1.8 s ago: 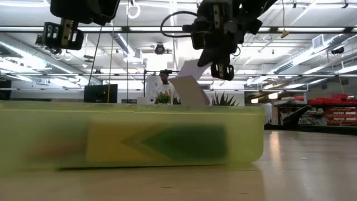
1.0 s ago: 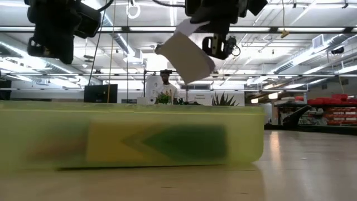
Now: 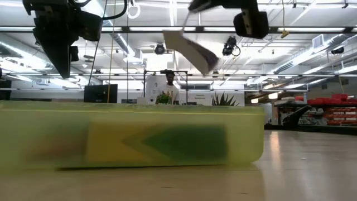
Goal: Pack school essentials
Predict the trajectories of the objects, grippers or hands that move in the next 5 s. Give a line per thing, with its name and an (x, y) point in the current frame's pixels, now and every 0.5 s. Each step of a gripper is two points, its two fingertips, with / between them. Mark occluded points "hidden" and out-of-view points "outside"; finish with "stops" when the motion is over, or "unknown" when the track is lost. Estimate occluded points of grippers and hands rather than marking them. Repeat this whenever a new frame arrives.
pale paper notepad: (190, 51) (192, 61) (193, 77) (186, 79) (182, 83) (189, 91) (186, 97) (185, 104) (188, 112) (193, 113) (198, 113)
yellow and green crayon box: (157, 143) (157, 143) (157, 143) (157, 143) (157, 143) (157, 143) (157, 143) (157, 143) (157, 143) (161, 143) (165, 143)
robot's left gripper: (67, 77)/(66, 75) (69, 76)/(68, 74) (71, 75)/(70, 73) (71, 75)/(71, 73) (72, 75)/(71, 73) (72, 75)/(71, 73) (73, 74)/(72, 73) (74, 74)/(74, 72) (72, 74)/(71, 72) (68, 73)/(67, 70) (68, 73)/(67, 70)
robot's right gripper: (192, 9)/(192, 10) (197, 21)/(198, 22) (200, 28)/(201, 29) (199, 42)/(199, 42) (190, 31)/(190, 31) (191, 48)/(191, 49) (189, 46)/(190, 47) (175, 81)/(175, 81) (172, 109)/(173, 111) (182, 97)/(195, 118) (212, 95)/(222, 118)

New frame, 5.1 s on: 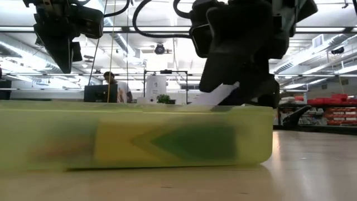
robot's left gripper: (68, 73)/(67, 70) (70, 72)/(69, 69) (70, 72)/(69, 69) (70, 71)/(69, 70) (63, 69)/(62, 67) (74, 38)/(74, 38) (91, 20)/(91, 19) (85, 12)/(85, 12) outside outside outside
robot's right gripper: (205, 90)/(215, 113) (214, 76)/(233, 100) (243, 52)/(265, 75) (198, 86)/(211, 105) (171, 55)/(184, 77) (174, 17)/(179, 30) (206, 21)/(208, 26) (230, 11)/(230, 14) outside outside outside

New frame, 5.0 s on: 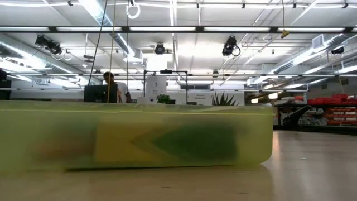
robot's left gripper: outside outside outside (89, 5)/(89, 5) (93, 20)/(93, 20) (96, 43)/(96, 42) (95, 45)/(95, 45) (96, 45)/(96, 45) (96, 45)/(96, 45) (96, 46)/(96, 46) (96, 54)/(96, 54)
robot's right gripper: outside outside outside (267, 6)/(267, 6) (259, 28)/(259, 28) (258, 40)/(258, 41) (265, 45)/(265, 45) (273, 46)/(273, 47) (271, 43)/(271, 43) (273, 49)/(273, 50) (272, 58)/(272, 59)

